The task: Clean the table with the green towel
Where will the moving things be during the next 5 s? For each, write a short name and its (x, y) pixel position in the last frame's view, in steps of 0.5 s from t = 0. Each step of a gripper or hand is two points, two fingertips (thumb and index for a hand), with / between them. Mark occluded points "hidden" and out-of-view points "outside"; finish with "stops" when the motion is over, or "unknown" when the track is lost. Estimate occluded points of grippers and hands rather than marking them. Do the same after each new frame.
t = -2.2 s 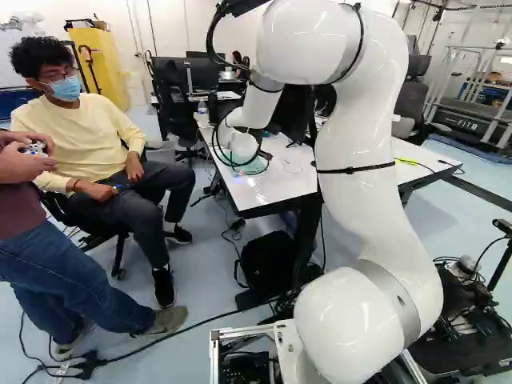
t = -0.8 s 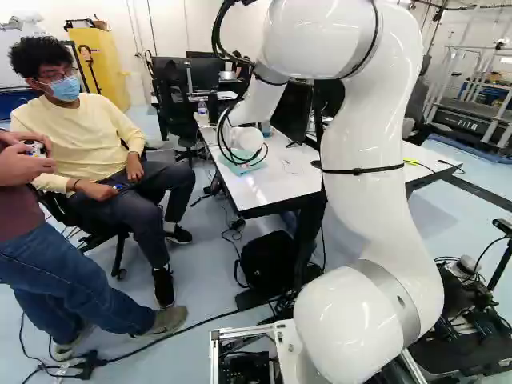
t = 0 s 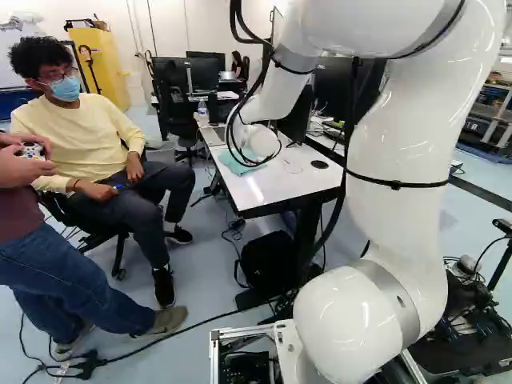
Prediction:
robot's right gripper: (235, 125)/(264, 130) (240, 133)/(269, 136) (239, 152)/(266, 153) (235, 169)/(262, 167) (235, 170)/(262, 168) (235, 168)/(262, 166) (236, 163)/(262, 162) (235, 160)/(262, 159) (234, 155)/(262, 154) (234, 150)/(262, 149) (234, 149)/(262, 149)

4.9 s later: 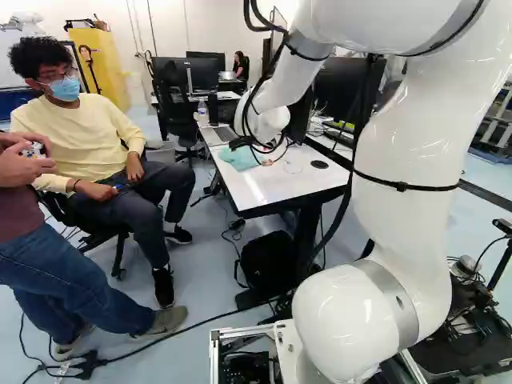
robot's right gripper: (234, 150)/(262, 149) (234, 147)/(261, 146) (238, 152)/(264, 151) (238, 158)/(264, 158) (238, 159)/(264, 159) (239, 161)/(266, 160) (239, 156)/(267, 155) (239, 152)/(268, 151) (242, 149)/(269, 148) (251, 149)/(278, 150) (254, 152)/(279, 152)

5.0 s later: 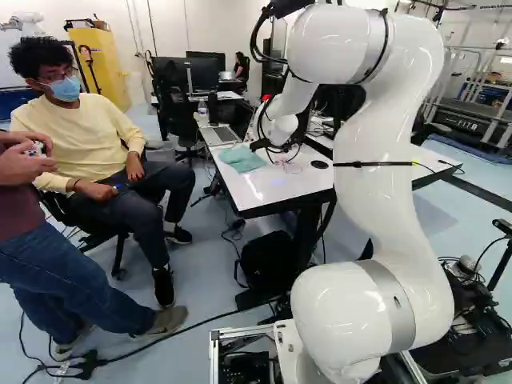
standing person's left-side hand: (34, 146)/(56, 162) (34, 148)/(56, 161) (29, 148)/(56, 161) (26, 147)/(55, 161) (25, 148)/(55, 162) (25, 146)/(55, 163) (25, 143)/(57, 163) (26, 142)/(58, 163) (28, 144)/(57, 162) stops
robot's right gripper: (254, 152)/(279, 152) (253, 150)/(278, 151) (252, 148)/(278, 148) (248, 142)/(275, 142) (240, 133)/(268, 130) (236, 134)/(264, 129) (241, 152)/(269, 150) (243, 161)/(271, 159) (243, 162)/(270, 160) (244, 165)/(271, 164) (246, 160)/(272, 159)

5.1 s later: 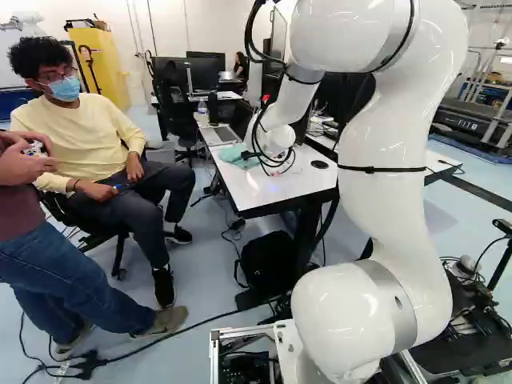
robot's right gripper: (246, 158)/(272, 157) (245, 155)/(272, 154) (238, 166)/(267, 166) (226, 174)/(258, 176) (209, 179)/(243, 186) (192, 185)/(226, 194) (181, 189)/(216, 196) (171, 191)/(208, 197) (172, 182)/(210, 189) (192, 162)/(227, 168) (210, 147)/(241, 149)

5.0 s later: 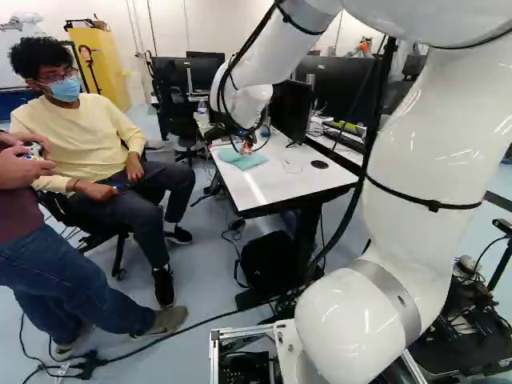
robot's right gripper: (210, 147)/(241, 149) (221, 140)/(250, 138) (231, 146)/(257, 140) (240, 154)/(262, 143) (248, 157)/(267, 142) (255, 158)/(268, 139) (252, 160)/(264, 140) (245, 159)/(257, 139) (245, 152)/(259, 132) (241, 146)/(260, 130) (232, 142)/(256, 130)

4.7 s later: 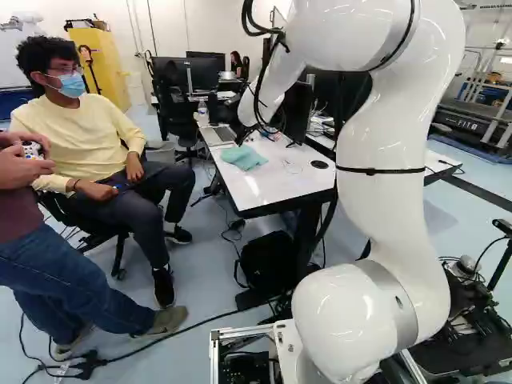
seated person's right-side hand: (129, 178)/(134, 181) (130, 177)/(135, 180) (131, 176)/(136, 179) (153, 159)/(158, 159) (197, 126)/(202, 123) (200, 130)/(205, 131) (201, 132)/(207, 132) (202, 133)/(210, 132) (203, 134)/(211, 133) (202, 134)/(208, 132) (202, 134)/(207, 133)
standing person's left-side hand: (20, 147)/(54, 163) (24, 148)/(55, 164) (29, 150)/(55, 164) (31, 150)/(55, 163) (32, 150)/(56, 162) (33, 147)/(57, 162) (32, 148)/(57, 162) (31, 149)/(56, 162) (30, 149)/(56, 162) (25, 145)/(57, 162) (24, 142)/(59, 162)
robot's right gripper: (238, 144)/(259, 130) (228, 141)/(253, 132) (216, 147)/(245, 143) (217, 146)/(246, 143) (222, 140)/(251, 138) (228, 139)/(258, 137) (228, 139)/(258, 137) (228, 139)/(258, 137) (228, 139)/(258, 137) (219, 129)/(250, 126) (217, 143)/(248, 143)

